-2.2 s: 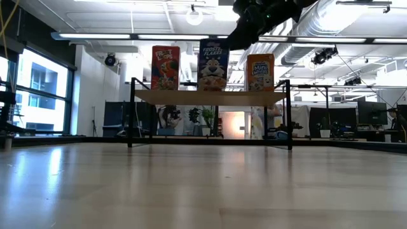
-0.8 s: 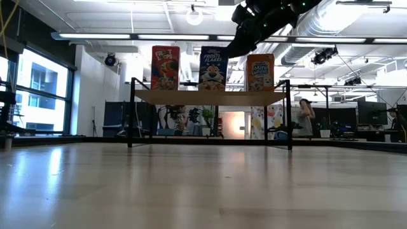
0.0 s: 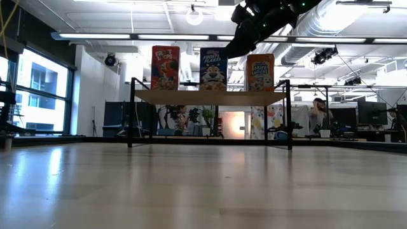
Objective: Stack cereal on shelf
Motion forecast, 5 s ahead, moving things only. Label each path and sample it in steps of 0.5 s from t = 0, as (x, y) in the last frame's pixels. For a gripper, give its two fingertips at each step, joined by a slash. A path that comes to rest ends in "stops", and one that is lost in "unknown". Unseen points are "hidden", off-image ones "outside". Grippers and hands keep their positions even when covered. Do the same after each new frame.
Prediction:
robot's right gripper: (220, 55)/(220, 58) (221, 51)/(221, 56) (227, 37)/(227, 42) (251, 22)/(250, 29) (293, 15)/(289, 27) (316, 16)/(308, 31) (320, 38)/(311, 53) (318, 53)/(310, 67) (317, 56)/(309, 71) stops

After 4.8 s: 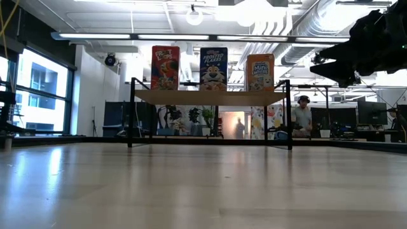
robot's left gripper: outside outside outside outside outside outside outside outside outside outside (155, 24)/(133, 13)

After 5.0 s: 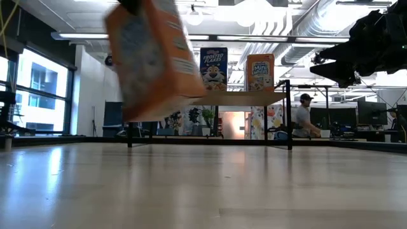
orange Mini-Wheats box: (155, 56) (183, 78) (189, 87) (192, 89) (201, 87) (203, 85) (203, 85) (214, 80) (230, 69) (238, 66) (240, 66)
robot's left gripper: (155, 24)/(133, 13) (187, 56)/(179, 52) (192, 68)/(188, 66) (191, 73)/(191, 70) (199, 70)/(200, 67) (200, 70)/(202, 66) (200, 70)/(202, 66) (206, 65)/(207, 61) (222, 54)/(224, 49) (229, 49)/(231, 43) (229, 49)/(231, 43)
robot's right gripper: (318, 56)/(309, 71) (318, 56)/(309, 70) (318, 57)/(309, 71) (318, 56)/(309, 71) (321, 20)/(310, 38) (309, 0)/(300, 17) (275, 4)/(268, 21) (246, 18)/(241, 33) (233, 26)/(228, 40) (232, 30)/(229, 42) (231, 33)/(229, 40)

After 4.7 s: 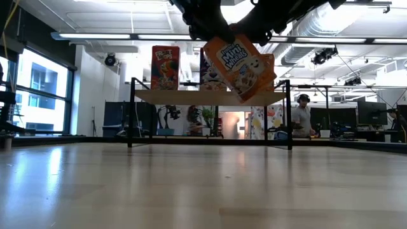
orange Mini-Wheats box: (240, 66) (240, 66) (240, 66) (241, 63) (243, 58) (255, 64) (269, 39) (271, 36) (271, 38) (270, 41) (266, 55)
robot's left gripper: (229, 49)/(231, 43) (229, 49)/(231, 43) (228, 50)/(233, 43) (227, 43)/(232, 34) (228, 38)/(233, 28) (227, 14)/(232, 1) outside outside outside outside outside
robot's right gripper: (232, 32)/(229, 41) (231, 33)/(229, 40) (232, 33)/(230, 40) (232, 29)/(230, 37) (236, 26)/(233, 35) (245, 37)/(243, 44) (261, 14)/(258, 21) outside (286, 3)/(285, 9) (279, 19)/(277, 24) (274, 33)/(272, 37)

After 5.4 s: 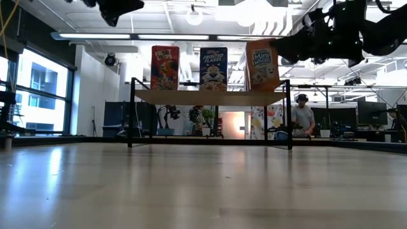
robot's left gripper: (146, 4)/outside (126, 16)/(116, 2) (111, 30)/(98, 19) (106, 46)/(94, 37) (107, 49)/(96, 41) stops
robot's right gripper: (269, 43)/(267, 46) (269, 46)/(267, 50) (269, 46)/(267, 50) (269, 47)/(267, 51) (269, 49)/(267, 52) (268, 50)/(267, 53) (268, 54)/(267, 57) (269, 54)/(268, 57) (269, 59)/(268, 63) (277, 52)/(277, 58) (277, 55)/(277, 64)

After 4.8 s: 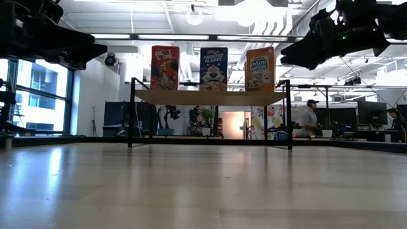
robot's left gripper: (107, 49)/(96, 41) (107, 49)/(96, 41) (107, 49)/(96, 41) (107, 49)/(96, 41) (107, 49)/(96, 41) (107, 49)/(95, 41) (107, 50)/(95, 43) (110, 57)/(102, 48) (110, 60)/(103, 50) (106, 51)/(94, 46) (106, 55)/(94, 51)
robot's right gripper: (280, 53)/(280, 60) (273, 58)/(273, 66) (265, 65)/(268, 72) (265, 67)/(269, 73) (274, 43)/(272, 53) (299, 32)/(291, 42) (306, 39)/(296, 50) (308, 45)/(298, 58) (309, 51)/(299, 62) (314, 57)/(301, 68) (313, 65)/(301, 74)

